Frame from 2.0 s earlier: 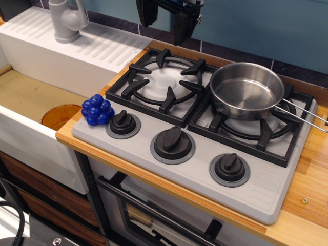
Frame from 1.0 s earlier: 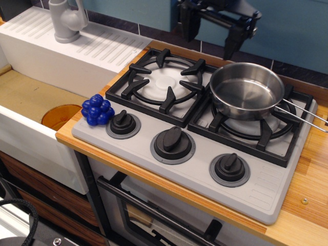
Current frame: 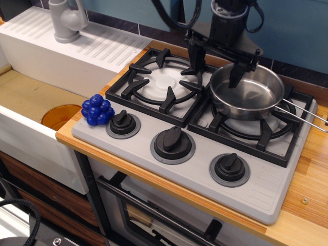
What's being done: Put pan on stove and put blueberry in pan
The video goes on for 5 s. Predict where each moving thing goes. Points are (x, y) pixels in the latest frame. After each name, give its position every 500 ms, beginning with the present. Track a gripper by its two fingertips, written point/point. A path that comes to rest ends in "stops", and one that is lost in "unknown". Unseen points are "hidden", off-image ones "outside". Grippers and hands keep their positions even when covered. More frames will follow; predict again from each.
steel pan with wire handle: (249, 92) (249, 92) (249, 92) (249, 91) (249, 89) (242, 74) (205, 56) (180, 49) (165, 55) (165, 65) (165, 66)
black robot gripper: (196, 71)/(232, 87) (198, 88)/(232, 103) (204, 88)/(220, 96) (207, 83)/(217, 88) (208, 75)/(219, 79) (204, 58)/(214, 61) (170, 39)/(178, 44) (145, 36)/(152, 40) (132, 44)/(138, 49) (131, 53)/(139, 59) (124, 48)/(140, 57)

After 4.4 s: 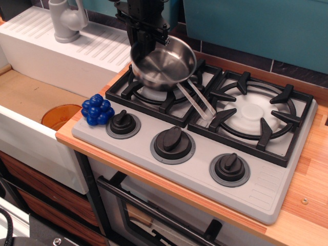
blue toy blueberry cluster: (97, 110) (97, 110) (97, 110) (97, 110) (97, 110) (97, 110) (97, 110) (97, 110) (97, 109) (95, 104) (94, 71)
black robot gripper: (133, 54)/(139, 59) (125, 49)/(140, 58) (118, 43)/(141, 56) (118, 43)/(145, 57) (93, 52)/(120, 66) (70, 74)/(98, 87) (69, 90)/(97, 104) (72, 103)/(100, 117) (76, 108)/(101, 121) (74, 106)/(95, 117) (72, 72)/(94, 82)

